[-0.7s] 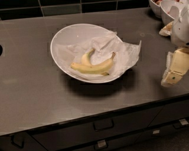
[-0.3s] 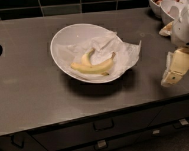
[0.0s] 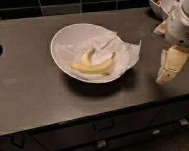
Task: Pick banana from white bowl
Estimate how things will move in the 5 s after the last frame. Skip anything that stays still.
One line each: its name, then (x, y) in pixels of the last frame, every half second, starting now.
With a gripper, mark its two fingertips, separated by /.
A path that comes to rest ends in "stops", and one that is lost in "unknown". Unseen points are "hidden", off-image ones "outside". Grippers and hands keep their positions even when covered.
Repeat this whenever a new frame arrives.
robot gripper with beige fingers: (160, 82)/(155, 32) (144, 76)/(137, 31) (130, 71)/(120, 31) (123, 70)/(113, 35) (116, 70)/(107, 40) (110, 69)/(103, 45) (104, 68)/(98, 49) (106, 70)/(100, 52) (107, 72)/(102, 54) (109, 73)/(104, 56) (108, 74)/(103, 58)

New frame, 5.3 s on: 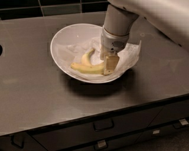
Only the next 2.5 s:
large yellow banana: (94, 68) (95, 67) (95, 67) (96, 68) (100, 65) (105, 61)
robot gripper with beige fingers: (107, 75)/(102, 59) (107, 75)/(103, 60) (107, 74)/(104, 62) (107, 74)/(105, 64) (112, 71)/(109, 60) (118, 67)/(114, 54)

